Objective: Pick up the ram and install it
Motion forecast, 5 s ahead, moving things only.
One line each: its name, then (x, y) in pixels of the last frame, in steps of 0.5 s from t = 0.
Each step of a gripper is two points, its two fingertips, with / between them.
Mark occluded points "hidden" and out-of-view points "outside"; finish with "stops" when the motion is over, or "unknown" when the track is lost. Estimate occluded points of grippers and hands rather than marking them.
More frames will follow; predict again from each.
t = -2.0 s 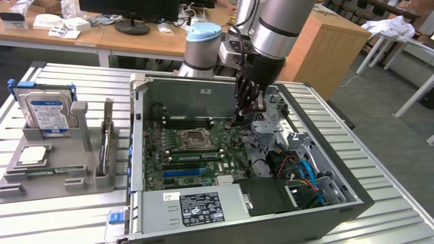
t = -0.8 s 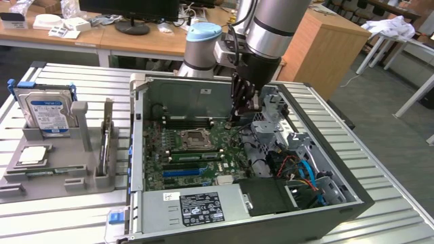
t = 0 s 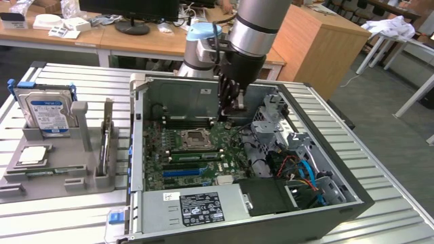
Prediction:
gripper: (220, 120)/(221, 120) (219, 120)/(219, 120) (218, 120)/(218, 120) (213, 120)/(213, 120) stops

